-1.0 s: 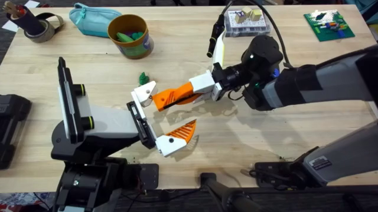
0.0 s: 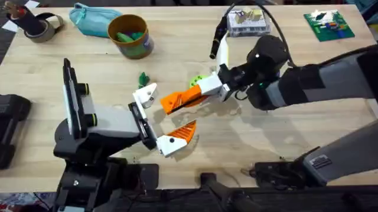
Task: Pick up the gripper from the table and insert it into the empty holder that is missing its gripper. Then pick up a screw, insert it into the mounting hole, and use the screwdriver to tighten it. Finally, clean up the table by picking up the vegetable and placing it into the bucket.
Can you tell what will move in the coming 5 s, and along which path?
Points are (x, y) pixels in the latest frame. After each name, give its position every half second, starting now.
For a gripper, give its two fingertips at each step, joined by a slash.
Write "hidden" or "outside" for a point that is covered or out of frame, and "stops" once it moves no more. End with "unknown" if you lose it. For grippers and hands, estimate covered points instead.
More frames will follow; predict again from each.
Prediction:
orange gripper finger: (179, 101) (180, 100) (180, 101) (177, 104) (177, 103) (174, 97) (172, 98) (171, 99) (168, 98) (166, 97) (164, 96)
robot's right gripper: (184, 101)/(184, 101) (185, 100)/(185, 100) (185, 101)/(185, 101) (183, 103)/(183, 103) (182, 103)/(182, 103) (180, 97)/(180, 97) (176, 102)/(176, 102) (175, 99)/(175, 99) (171, 98)/(171, 98) (168, 98)/(168, 98) (165, 97)/(165, 97)

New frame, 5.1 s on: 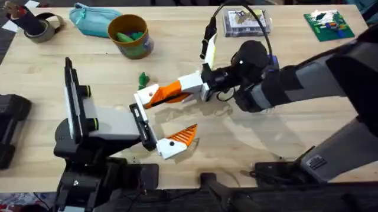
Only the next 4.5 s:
robot's right gripper: (165, 97)/(165, 97) (164, 95)/(164, 95) (165, 94)/(165, 94) (165, 94)/(165, 94) (164, 93)/(164, 93) (163, 92)/(163, 92) (164, 93)/(164, 93) (164, 93)/(164, 93) (162, 84)/(166, 98) (161, 81)/(167, 98)

